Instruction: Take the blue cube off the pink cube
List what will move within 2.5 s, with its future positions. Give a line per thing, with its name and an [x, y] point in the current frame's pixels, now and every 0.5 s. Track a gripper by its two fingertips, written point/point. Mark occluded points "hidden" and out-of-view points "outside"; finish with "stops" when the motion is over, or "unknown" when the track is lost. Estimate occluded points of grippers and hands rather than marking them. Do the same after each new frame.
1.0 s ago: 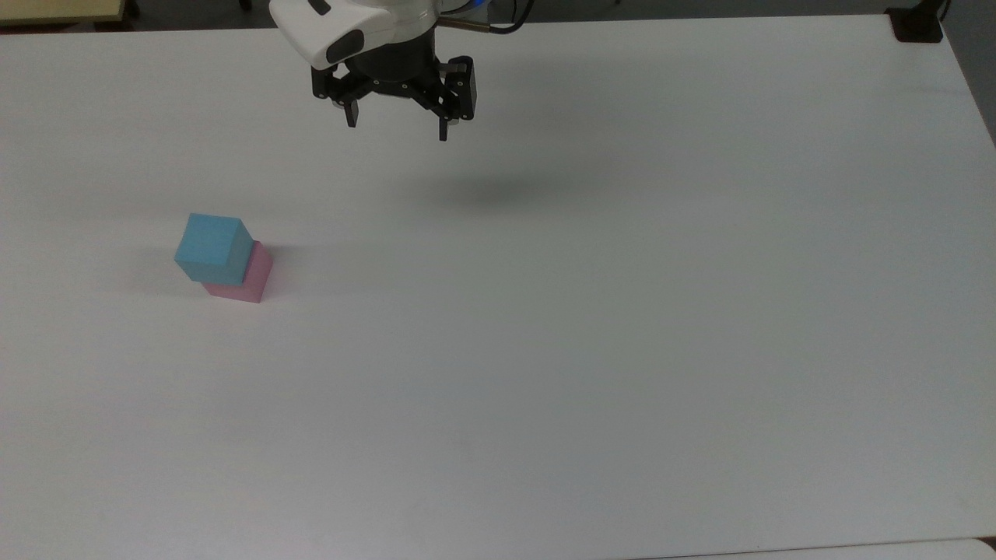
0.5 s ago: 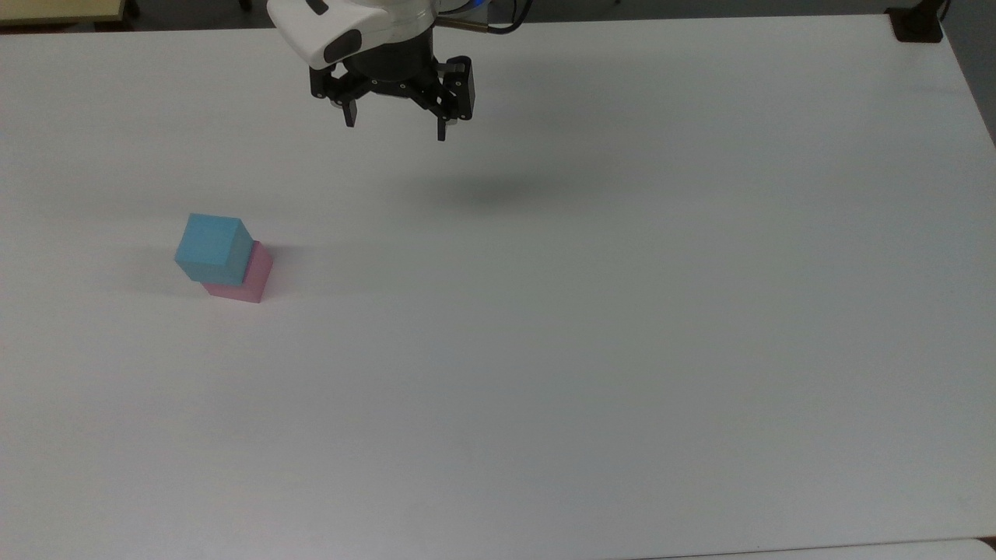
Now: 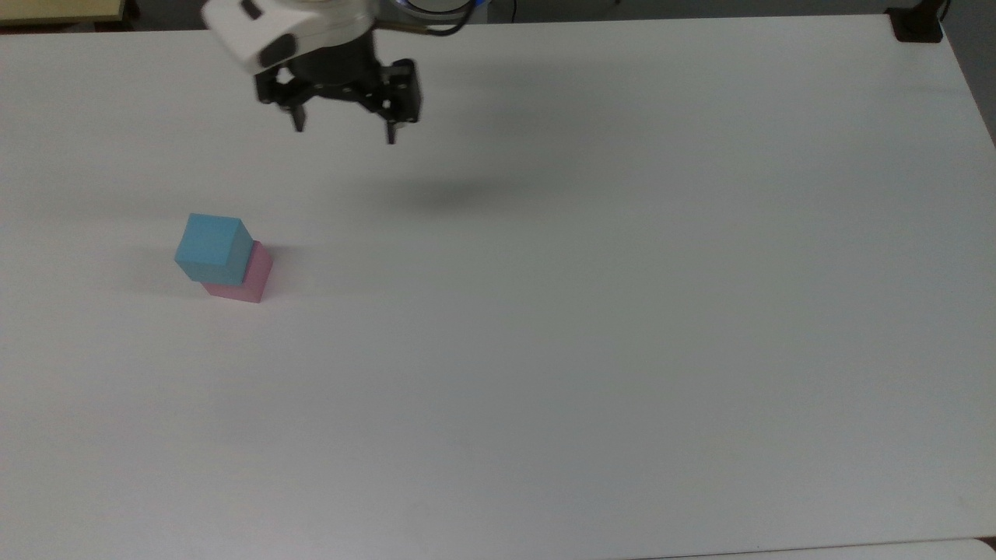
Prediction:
blue cube: [213, 250] [213, 250] [214, 250] [216, 250] [297, 246] [433, 260]
black robot gripper: [299, 131]/[391, 143] [180, 188]/[266, 202] [172, 227]/[248, 239] [185, 238]/[241, 249] [269, 237]/[322, 246] [408, 254]/[459, 258]

